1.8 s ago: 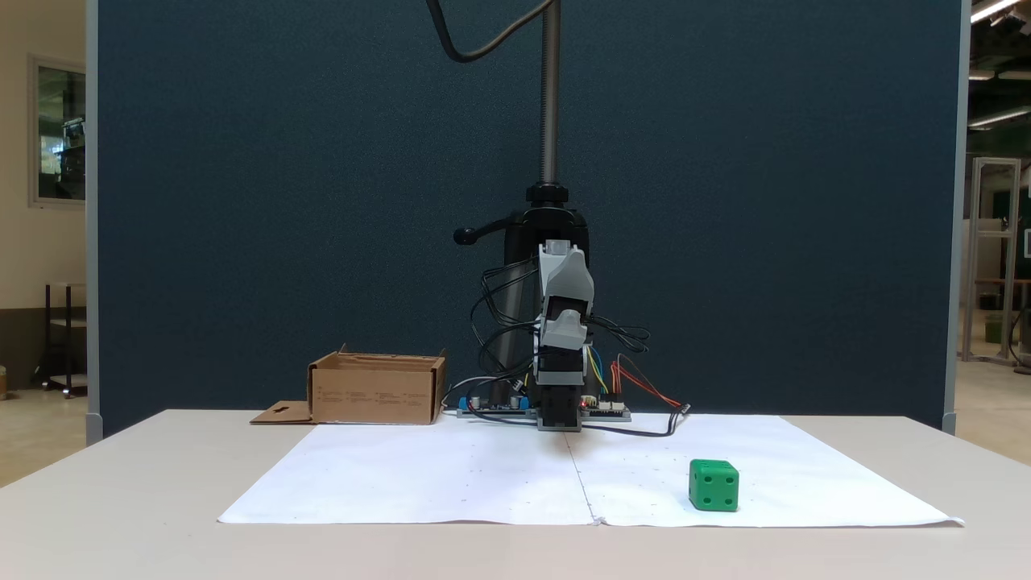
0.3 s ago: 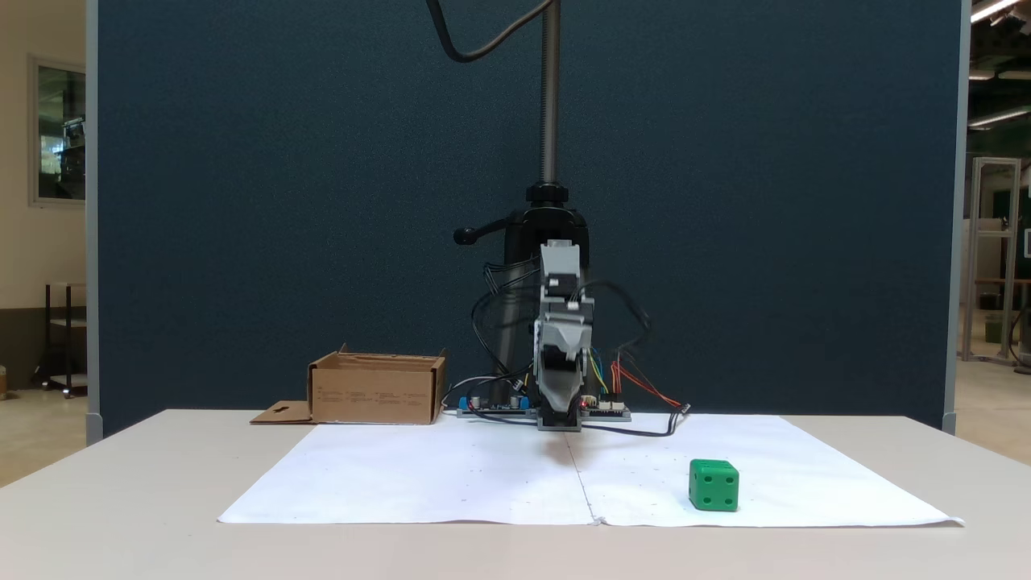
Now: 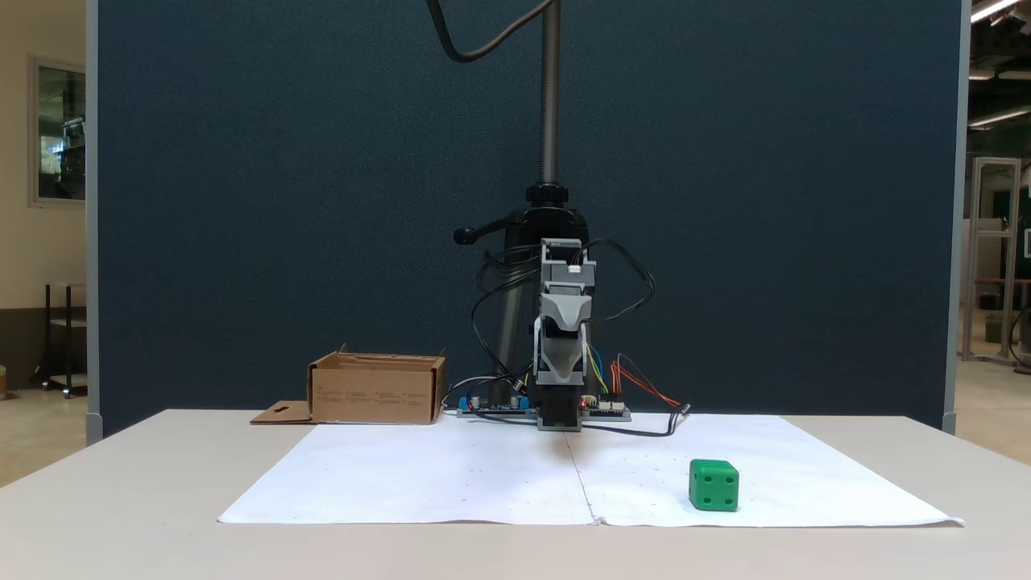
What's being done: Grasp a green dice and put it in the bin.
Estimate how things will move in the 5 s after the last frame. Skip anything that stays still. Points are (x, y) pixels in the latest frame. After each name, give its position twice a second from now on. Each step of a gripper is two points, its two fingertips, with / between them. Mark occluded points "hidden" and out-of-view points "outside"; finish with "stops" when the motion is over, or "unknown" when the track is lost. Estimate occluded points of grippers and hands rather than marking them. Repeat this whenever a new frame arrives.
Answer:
gray robot gripper: (570, 327)/(565, 366) (572, 253)/(567, 298) (575, 267)/(570, 295) (615, 259)/(606, 290) (656, 251)/(642, 286) (715, 275)/(694, 307) (719, 343)/(702, 359) (723, 353)/(714, 369) (722, 386)/(715, 394) (717, 409)/(711, 410) (716, 426)/(710, 424)

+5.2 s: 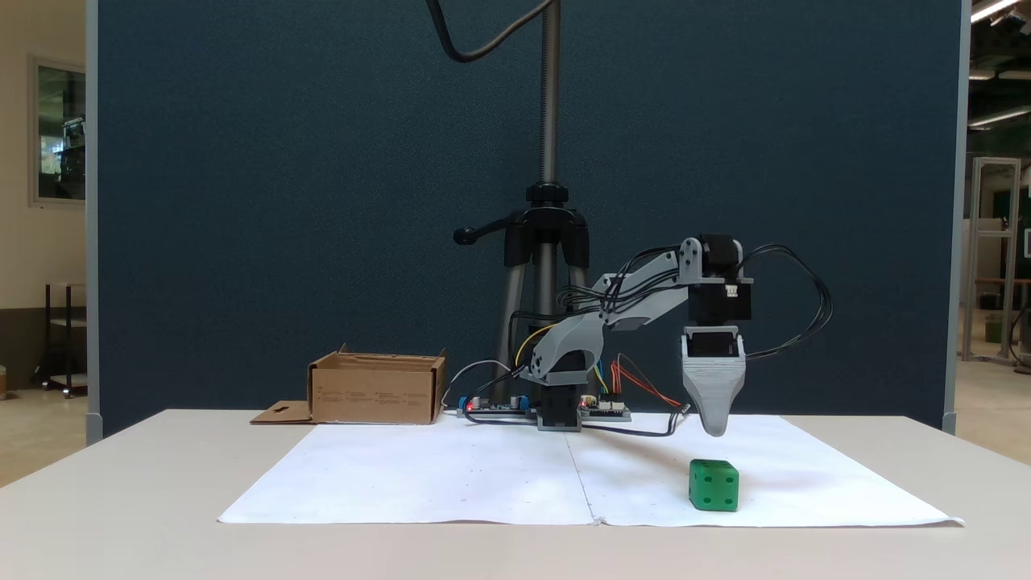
green dice: (714, 485) (714, 485) (714, 485) (714, 485) (712, 483) (710, 483) (710, 483) (710, 483) (710, 483) (709, 482) (670, 459)
gray robot gripper: (717, 433)/(710, 430) (717, 435)/(710, 430) (717, 454)/(710, 448) (717, 478)/(709, 471) (717, 496)/(709, 485) (715, 503)/(707, 488) (715, 511)/(707, 491) (707, 511)/(702, 491) (710, 510)/(704, 491) (710, 506)/(704, 489) (667, 479)/(666, 466)

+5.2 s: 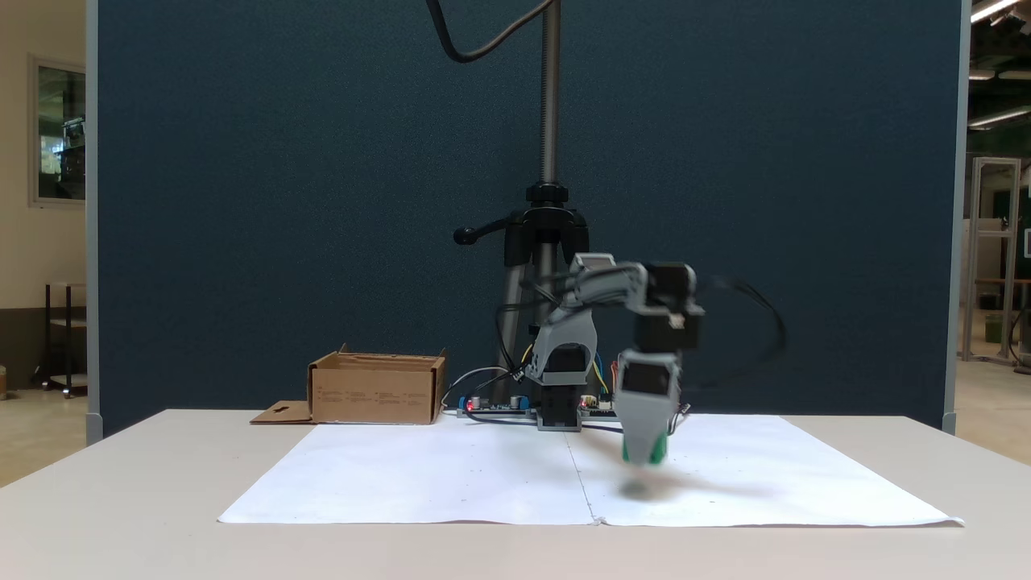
green dice: (644, 443) (554, 400) (463, 356) (372, 313) (371, 335) (375, 357) hidden hidden hidden hidden hidden
gray robot gripper: (638, 462)/(641, 451) (540, 414)/(555, 410) (441, 366)/(468, 370) (343, 317)/(382, 329) (347, 342)/(388, 346) (350, 359)/(394, 362) (346, 361)/(395, 364) (343, 333)/(395, 343) (405, 319)/(442, 338) (522, 366)/(529, 388) (573, 399)/(567, 432)

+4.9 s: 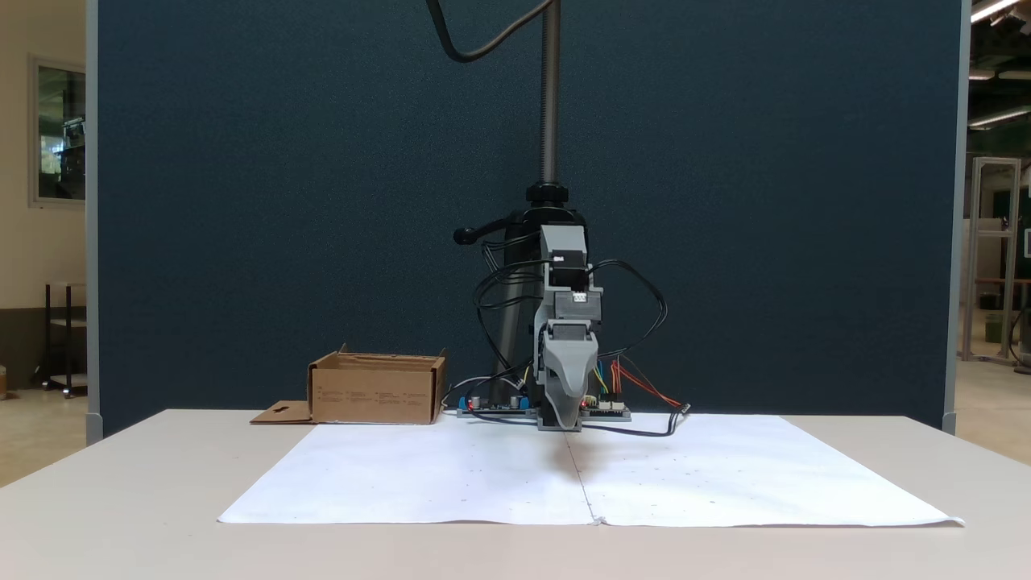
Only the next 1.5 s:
gray robot gripper: (574, 395)/(567, 427) (569, 394)/(564, 439) (563, 322)/(561, 394) (561, 306)/(562, 333)

